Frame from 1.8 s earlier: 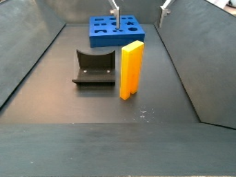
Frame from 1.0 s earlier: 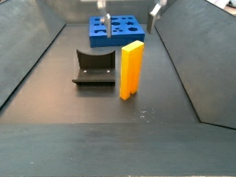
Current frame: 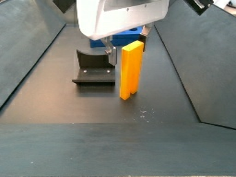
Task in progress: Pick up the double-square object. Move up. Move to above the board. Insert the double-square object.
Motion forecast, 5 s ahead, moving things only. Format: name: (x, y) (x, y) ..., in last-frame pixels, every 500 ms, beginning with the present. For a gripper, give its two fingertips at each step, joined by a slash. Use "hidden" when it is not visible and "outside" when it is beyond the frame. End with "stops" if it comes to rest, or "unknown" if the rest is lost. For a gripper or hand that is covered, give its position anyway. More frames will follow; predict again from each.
yellow double-square peg: (131, 70) (133, 70) (135, 70) (135, 69) (135, 55) (139, 38) (144, 21) (149, 4) (146, 2) (142, 1) hidden
gripper: (115, 62)/(140, 51) (125, 60)/(136, 54) (128, 60)/(138, 55) (128, 59)/(138, 54) (128, 44)/(140, 40) (134, 24)/(146, 20) outside outside outside outside outside

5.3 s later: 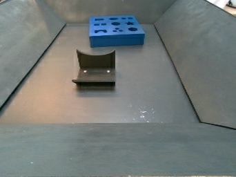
yellow double-square peg: hidden hidden hidden (116, 1) (112, 1) (107, 1) (105, 2) (105, 2) (103, 3) (101, 3) (99, 4)

